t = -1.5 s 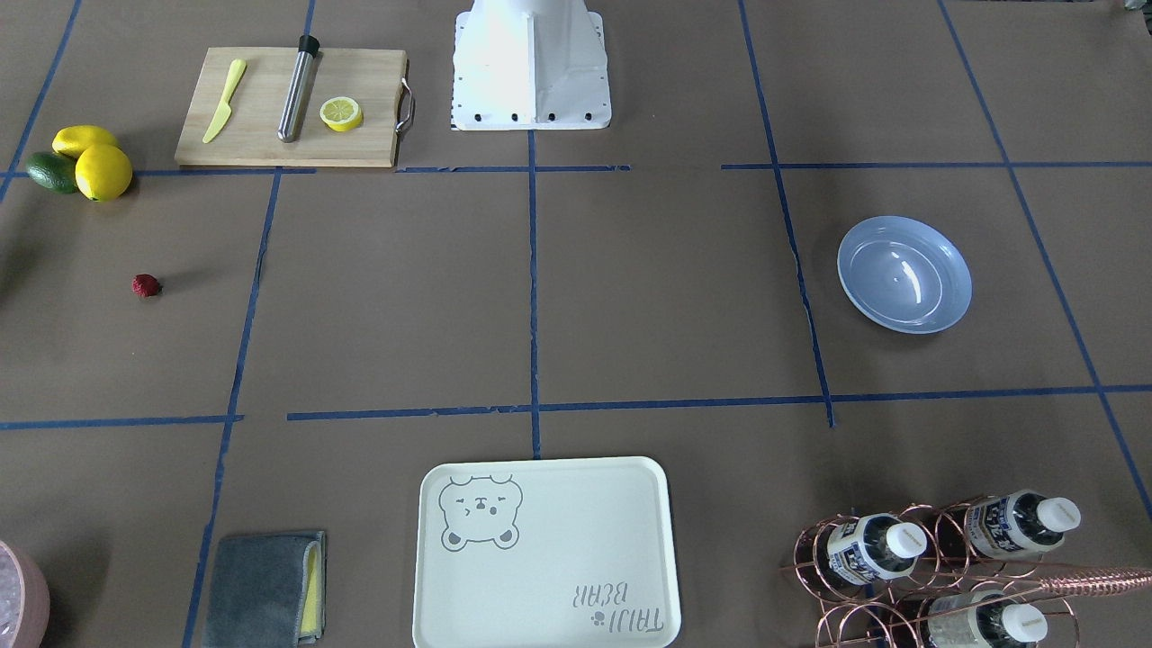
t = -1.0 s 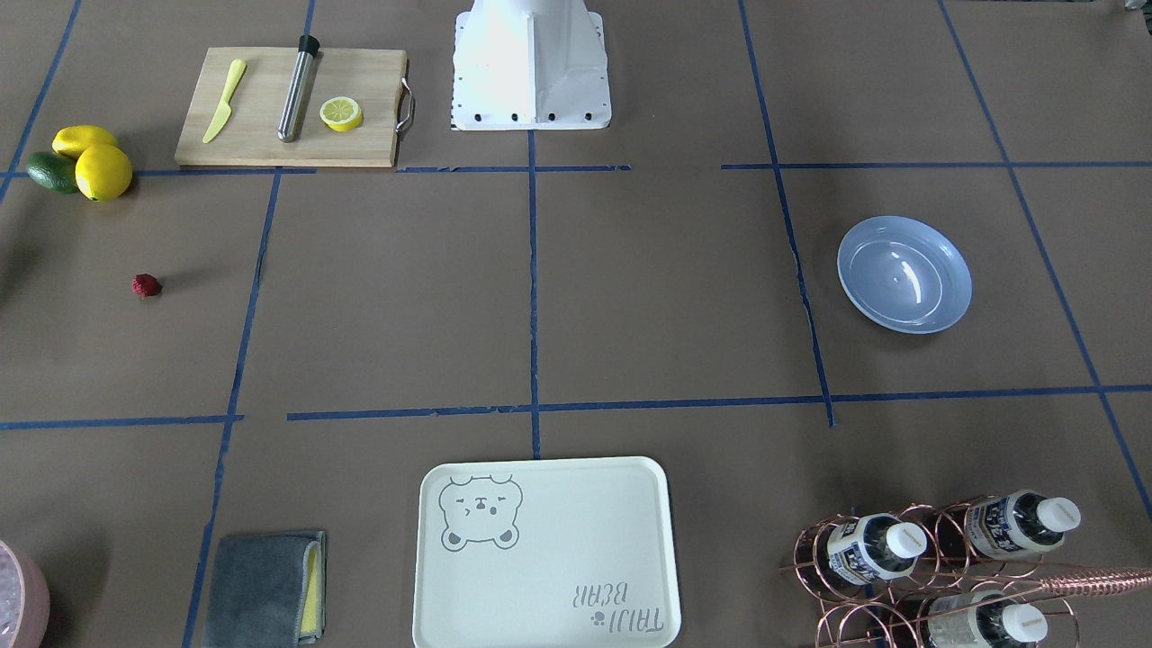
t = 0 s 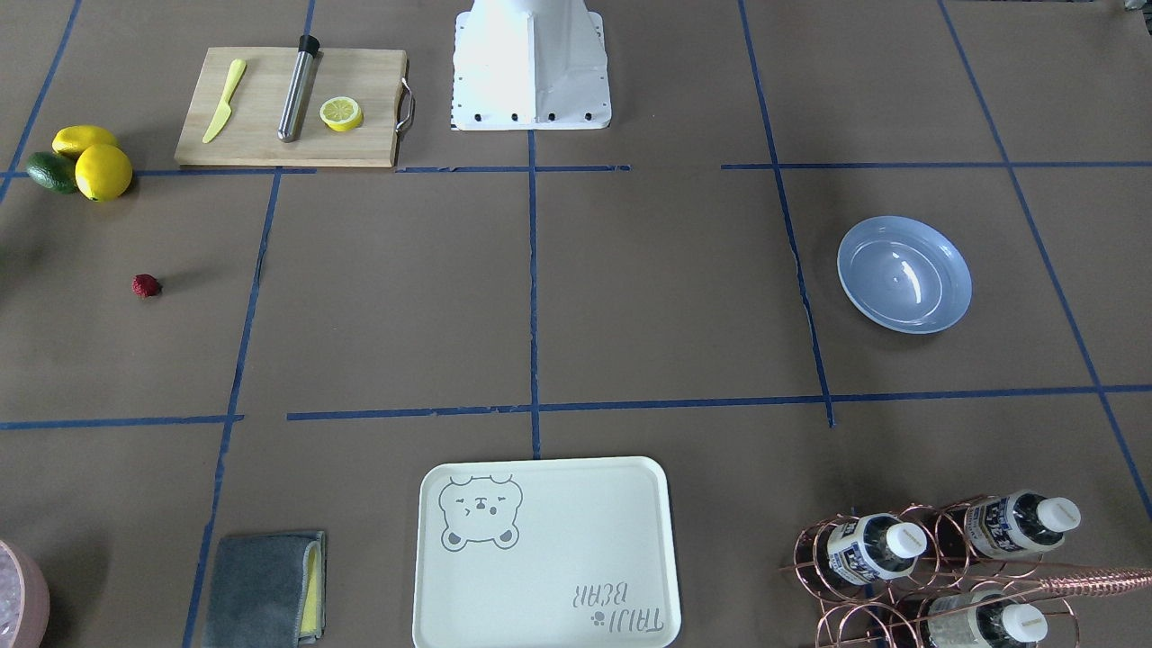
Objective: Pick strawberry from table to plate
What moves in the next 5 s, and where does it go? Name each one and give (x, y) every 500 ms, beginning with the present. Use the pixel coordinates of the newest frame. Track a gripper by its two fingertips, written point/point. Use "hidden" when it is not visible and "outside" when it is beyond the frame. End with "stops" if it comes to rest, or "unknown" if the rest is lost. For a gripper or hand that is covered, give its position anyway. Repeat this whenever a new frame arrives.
blue plate: (904, 274) (904, 274) (904, 274) (904, 274) (904, 274) (864, 283) (815, 294) (746, 297) (663, 293) (580, 290) (537, 287)
right gripper: outside outside outside (993, 287)/(1024, 298) (954, 282)/(980, 293) (916, 290)/(935, 299) (879, 301)/(890, 308) (814, 304)/(821, 309) (729, 299)/(737, 305) (645, 295)/(652, 301) (597, 291)/(616, 298)

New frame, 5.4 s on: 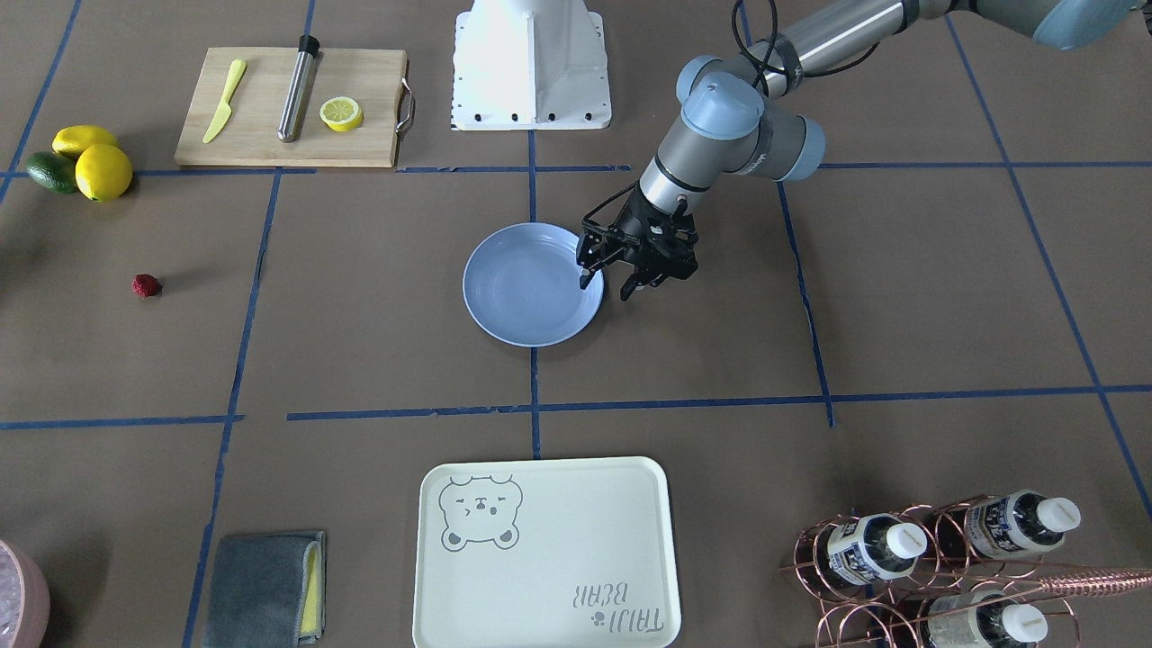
red strawberry: (146, 284) (146, 284) (146, 284) (146, 284) (146, 284) (146, 284) (146, 284) (146, 284) (210, 279) (345, 268) (453, 261)
left gripper: outside outside outside outside (67, 259)/(14, 274) (124, 273)/(50, 288) (136, 277)/(83, 290) (148, 281)/(116, 292) (219, 278)/(197, 287) (355, 267)/(332, 274) (465, 261)/(441, 266)
right gripper: (583, 286)/(623, 297) (666, 309)/(730, 329) outside outside outside outside outside outside outside outside outside

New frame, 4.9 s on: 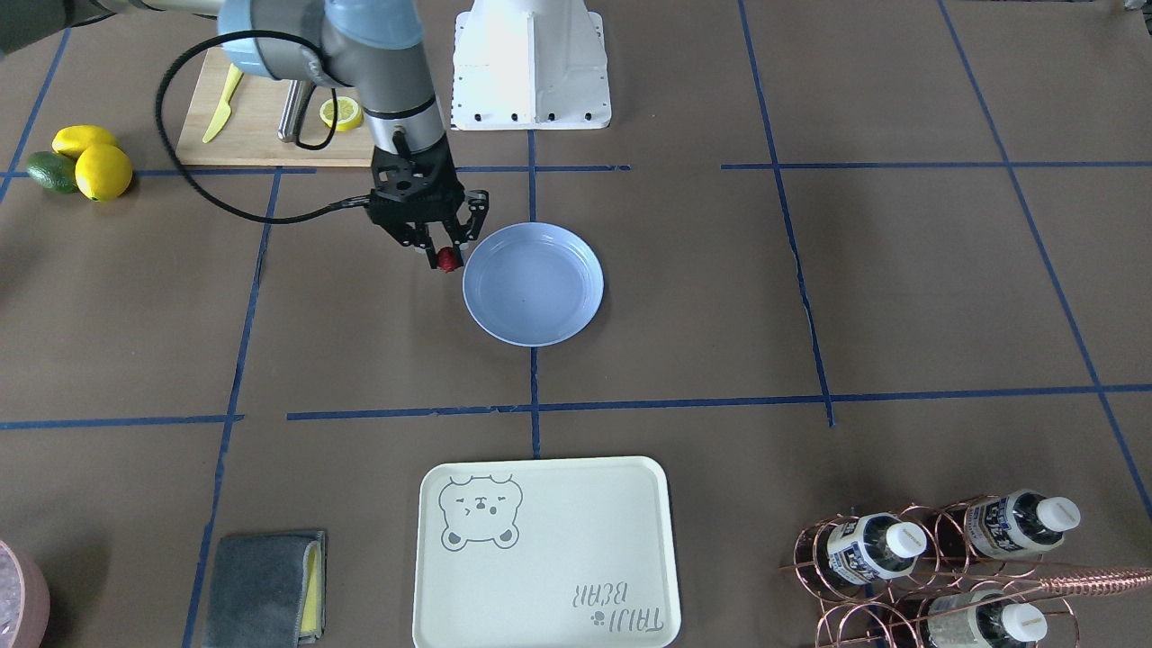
red strawberry: (446, 259) (475, 266) (504, 273) (533, 280) stops
left gripper: (457, 259)/(434, 265) (489, 268)/(461, 272) (521, 277)/(489, 279) (552, 286)/(517, 286) (461, 310)/(400, 320) (362, 336)/(274, 356) outside outside outside outside outside

